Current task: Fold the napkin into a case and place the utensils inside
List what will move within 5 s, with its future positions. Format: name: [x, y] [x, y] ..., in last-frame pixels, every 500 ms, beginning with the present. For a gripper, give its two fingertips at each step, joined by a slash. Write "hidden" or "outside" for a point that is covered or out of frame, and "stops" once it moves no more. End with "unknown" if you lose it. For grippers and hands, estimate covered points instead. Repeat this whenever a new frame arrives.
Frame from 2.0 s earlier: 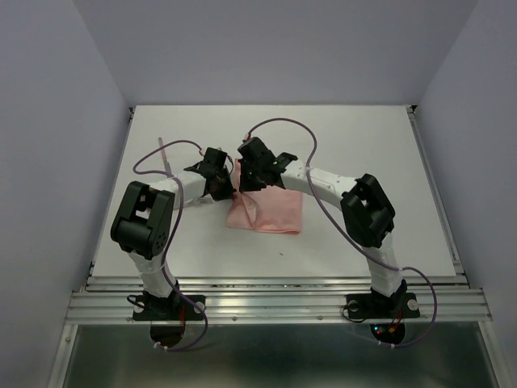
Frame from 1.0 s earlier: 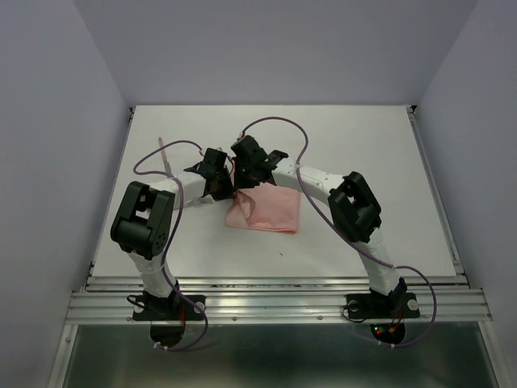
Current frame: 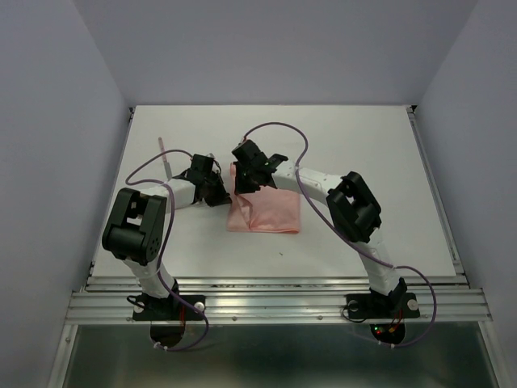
robot's left gripper: [231, 201]/[231, 201] [232, 201]/[232, 201] [232, 201]/[232, 201] [232, 201]/[232, 201] [227, 203]/[227, 203] [213, 194]/[213, 194] [235, 189]/[235, 189] [234, 165]/[234, 165] [235, 168]/[235, 168] [233, 174]/[233, 174] [233, 174]/[233, 174]
robot's right gripper: [236, 191]/[236, 191] [235, 190]/[235, 190] [232, 191]/[232, 191] [231, 192]/[231, 192] [226, 192]/[234, 192] [280, 174]/[287, 175] [280, 195]/[284, 196] [288, 172]/[292, 173] [289, 171]/[292, 172] [284, 200]/[288, 201] [289, 218]/[294, 219]

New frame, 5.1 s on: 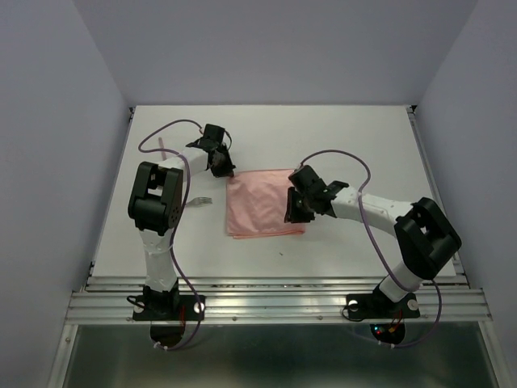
robot's left gripper: [233, 174]/[233, 174] [233, 175]/[233, 175] [233, 175]/[233, 175] [233, 175]/[233, 175] [233, 175]/[233, 175] [231, 178]/[231, 178] [227, 172]/[227, 172] [215, 179]/[215, 179] [200, 173]/[202, 172] [202, 177]/[204, 176] [203, 179]/[205, 177]
robot's right gripper: [286, 219]/[291, 220] [296, 223]/[299, 224] [297, 180]/[300, 181] [295, 174]/[298, 174] [270, 167]/[273, 167] [263, 167]/[266, 167] [252, 177]/[256, 177] [246, 192]/[251, 191] [231, 226]/[243, 220] [233, 231]/[244, 224] [230, 235]/[241, 226]

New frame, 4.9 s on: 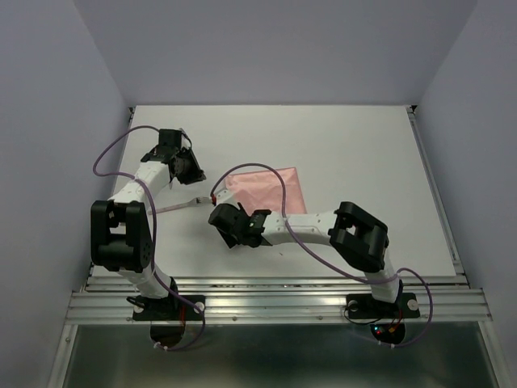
robot's right gripper: [230, 234]/[241, 226] [232, 233]/[241, 227] [237, 231]/[237, 231] [238, 227]/[238, 227] [231, 231]/[237, 227] [233, 235]/[238, 231] [234, 234]/[237, 231] [234, 230]/[236, 229] [235, 229]/[235, 229] [240, 218]/[240, 218] [262, 182]/[262, 182]

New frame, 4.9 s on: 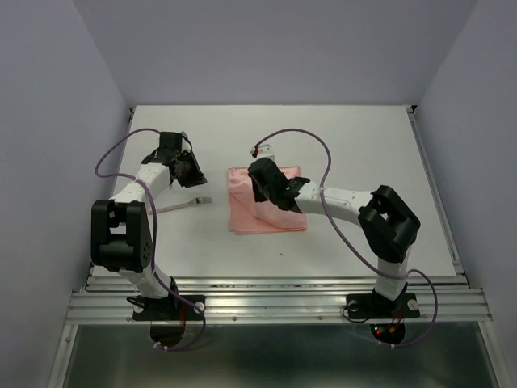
robot's left gripper: [203, 182]/[206, 181] [204, 182]/[207, 181] [204, 182]/[207, 181] [205, 184]/[207, 182] [205, 184]/[207, 183] [209, 184]/[211, 183] [232, 171]/[232, 171] [235, 170]/[235, 170] [235, 170]/[235, 170] [240, 168]/[240, 168] [237, 174]/[237, 174]
robot's right gripper: [257, 189]/[257, 189] [278, 169]/[278, 169] [284, 170]/[284, 170] [287, 169]/[287, 169] [288, 167]/[288, 167] [287, 168]/[294, 168] [298, 165]/[302, 166] [293, 204]/[296, 204] [294, 212]/[296, 212] [296, 210]/[296, 210] [298, 218]/[298, 218]

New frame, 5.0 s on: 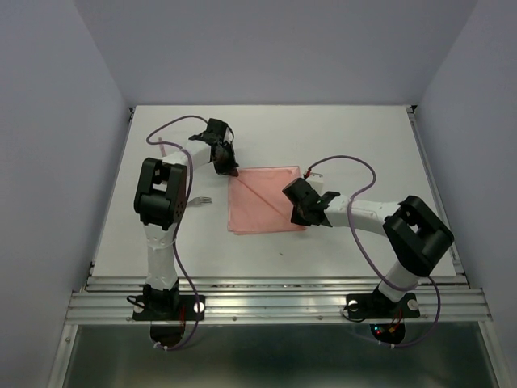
robot's right gripper: [298, 218]/[298, 218] [298, 221]/[298, 221] [300, 215]/[301, 215] [302, 184]/[309, 185] [289, 169]/[296, 170] [287, 168]/[294, 169] [287, 170]/[293, 170] [290, 170]/[290, 170] [290, 166]/[290, 166] [289, 167]/[293, 167] [300, 168]/[302, 168]

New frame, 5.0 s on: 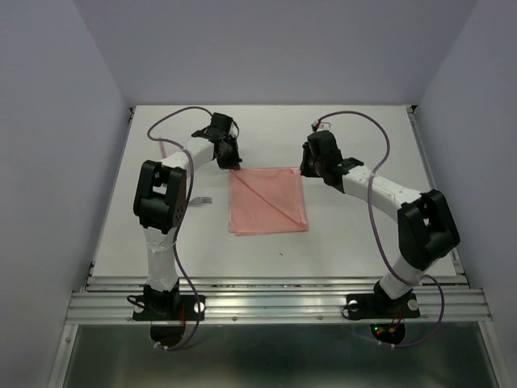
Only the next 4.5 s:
pink cloth napkin: [267, 201] [266, 201] [266, 201] [265, 200] [265, 200] [265, 200] [266, 200] [254, 199] stops
robot's left gripper: [240, 168]/[240, 168] [239, 173]/[239, 173] [236, 169]/[236, 169] [235, 174]/[235, 174] [233, 170]/[233, 170] [233, 161]/[233, 161] [247, 167]/[247, 167] [248, 171]/[248, 171] [255, 193]/[264, 195] [270, 216]/[283, 222]
robot's right gripper: [300, 168]/[302, 168] [297, 221]/[297, 221] [291, 208]/[291, 208] [280, 204]/[280, 204] [296, 191]/[296, 191] [301, 223]/[301, 223] [310, 219]/[310, 219] [280, 228]/[280, 228] [321, 207]/[324, 209] [322, 206]/[328, 208]

